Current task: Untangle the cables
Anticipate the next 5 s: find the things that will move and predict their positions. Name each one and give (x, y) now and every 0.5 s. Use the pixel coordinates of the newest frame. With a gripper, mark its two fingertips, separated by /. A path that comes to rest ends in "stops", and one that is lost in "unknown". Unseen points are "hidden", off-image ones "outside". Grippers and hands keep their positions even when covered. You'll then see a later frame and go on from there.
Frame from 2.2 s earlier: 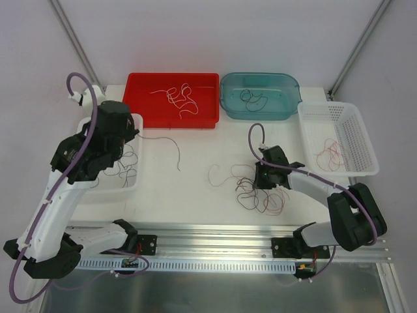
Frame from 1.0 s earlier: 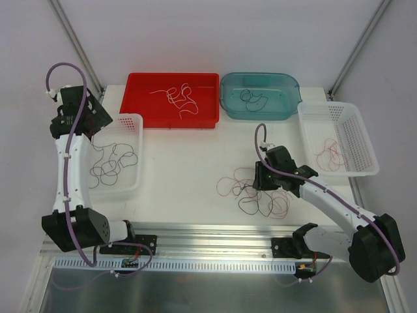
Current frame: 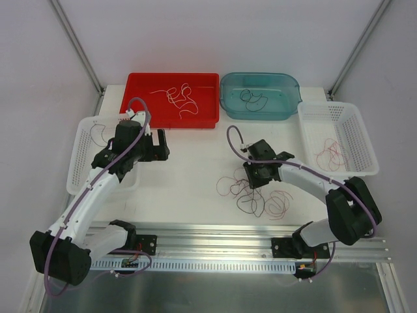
black cable: (249, 197) (236, 161) (228, 150) (222, 151) (236, 147) (240, 151) (241, 150) (256, 131) (269, 109) (266, 97) (265, 91)
thin red cable: (274, 202) (245, 184) (229, 180) (227, 182) (230, 181) (234, 181) (235, 182) (231, 190) (224, 194) (220, 192) (220, 192)
thin red cable: (236, 184) (234, 171) (233, 169) (233, 171) (235, 167) (237, 166) (238, 165) (237, 166) (235, 167) stops
robot's left gripper: (145, 151)/(169, 151) (145, 149)/(168, 148) (149, 150)/(171, 150) (170, 161)/(189, 162) (200, 176)/(218, 182) (222, 182)/(241, 191) (235, 183)/(238, 185) (226, 196)/(226, 196) (206, 191)/(207, 191) (204, 192)/(207, 191) (203, 193)/(206, 193)
robot's right gripper: (250, 186)/(253, 186) (243, 150)/(243, 150) (234, 153)/(234, 153) (236, 143)/(236, 143) (248, 141)/(248, 141) (253, 145)/(253, 145) (253, 146)/(253, 146) (268, 122)/(268, 122) (288, 105)/(288, 105) (280, 85)/(280, 85) (272, 78)/(282, 82)

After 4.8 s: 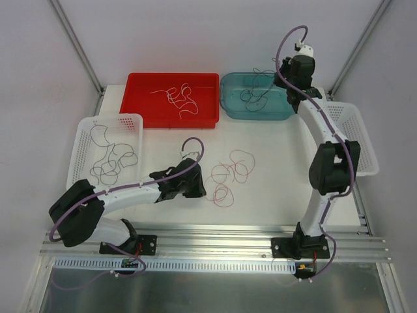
black cable: (262, 87) (268, 96) stops
thin red cable: (220, 192) (220, 192) (220, 192) (220, 192) (220, 192) (220, 195) (218, 173) (221, 158) (223, 170) (224, 180) (225, 182)
robot's left gripper: (204, 192)/(206, 192) (204, 192)/(208, 192) (207, 183)/(214, 184) (198, 177)/(220, 180) (207, 182)/(224, 186) (219, 194)/(220, 194) (212, 166)/(212, 166) (210, 141)/(211, 142) (224, 164)/(225, 165) (226, 174)/(227, 174) (225, 172)/(227, 175)
robot's right gripper: (277, 74)/(277, 74) (277, 86)/(293, 92) (279, 133)/(297, 137) (281, 167)/(302, 170) (279, 178)/(300, 181) (277, 180)/(298, 182) (274, 179)/(294, 181) (262, 178)/(277, 176) (241, 175)/(252, 165) (229, 175)/(234, 164) (231, 170)/(231, 170)

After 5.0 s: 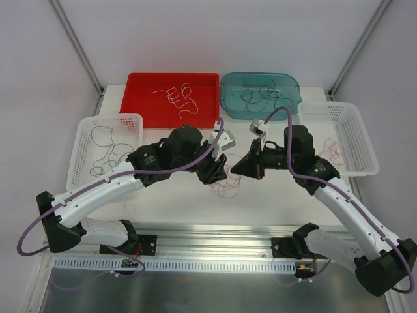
thin red cable: (225, 183) (246, 157) (324, 145) (331, 155) stops
thin red cable: (227, 171) (227, 171) (227, 171) (227, 171) (227, 171) (227, 171) (228, 171) (228, 172) (240, 151) (294, 123) (324, 127)
robot's left gripper: (224, 171)/(227, 176) (188, 137)/(209, 155) (149, 134)/(175, 140) (141, 135)/(167, 138) stops
robot's right gripper: (231, 170)/(231, 170) (259, 149)/(259, 149) (342, 135)/(342, 135) (318, 119)/(341, 130) (246, 152)/(266, 152) (221, 172)/(240, 166) (218, 178)/(236, 169) (227, 173)/(227, 173) (236, 158)/(236, 158) (302, 113)/(302, 113) (333, 105)/(351, 112)

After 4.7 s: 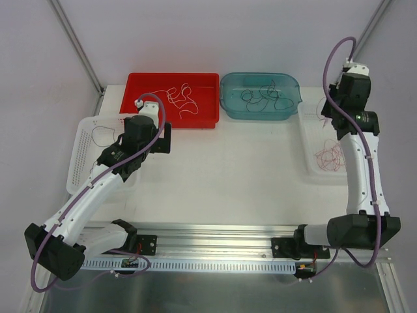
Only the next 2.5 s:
thin red cable: (325, 113) (324, 136) stops
robot's left gripper: (140, 136)/(166, 139) (141, 136)/(167, 139) (141, 136)/(167, 140) (113, 150)/(141, 150) (79, 196)/(104, 196) (80, 208)/(105, 205)
robot's right gripper: (331, 107)/(331, 107) (329, 109)/(353, 118) (343, 111)/(372, 124) (346, 162)/(379, 175) (344, 212)/(376, 221) (333, 208)/(365, 216)

